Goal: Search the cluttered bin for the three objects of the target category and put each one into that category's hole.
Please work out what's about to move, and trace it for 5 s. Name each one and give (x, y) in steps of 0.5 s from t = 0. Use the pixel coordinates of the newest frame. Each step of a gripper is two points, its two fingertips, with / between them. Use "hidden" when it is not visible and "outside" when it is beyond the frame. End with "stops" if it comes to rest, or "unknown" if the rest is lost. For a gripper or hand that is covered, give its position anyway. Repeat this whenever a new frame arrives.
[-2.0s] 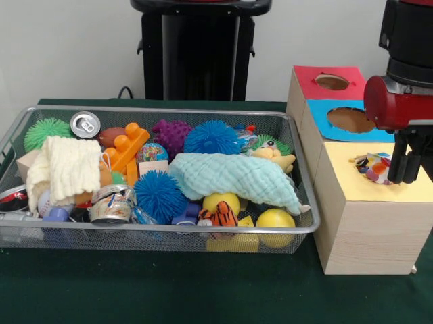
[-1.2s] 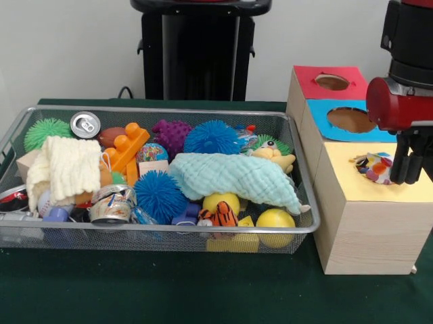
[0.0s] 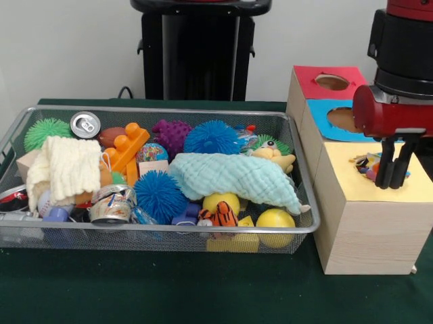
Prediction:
gripper: (384, 187)/(384, 187) (370, 192)/(370, 192) (365, 192)/(365, 192) (347, 182)/(347, 182) (345, 179)/(345, 179) (370, 173)/(370, 173) (380, 168)/(380, 168) (380, 169)/(380, 169) (381, 171)/(381, 171) (384, 177)/(384, 177) (380, 179)/(380, 179)

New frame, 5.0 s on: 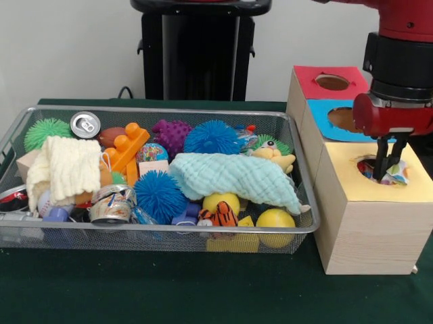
colorful polka-dot cloth: (386, 172) (386, 173) (386, 173) (384, 174) (385, 174) (389, 172) (392, 174) (396, 176) (399, 178) stops
gripper: (381, 179)/(381, 179) (376, 183)/(376, 183) (375, 185)/(375, 185) (371, 188)/(371, 188) (365, 187)/(365, 187) (367, 178)/(367, 178) (372, 183)/(372, 183) (379, 188)/(379, 188) (387, 201)/(387, 201) stops

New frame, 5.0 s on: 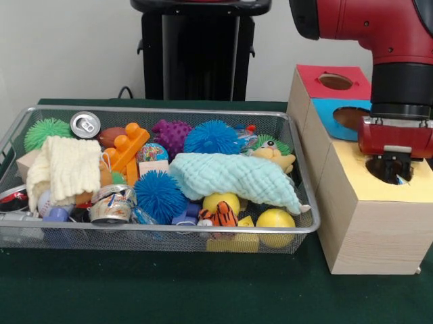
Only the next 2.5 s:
gripper: (389, 202)/(389, 202) (387, 197)/(387, 197) (390, 163)/(390, 163) (405, 132)/(405, 132) (408, 76)/(408, 76) outside

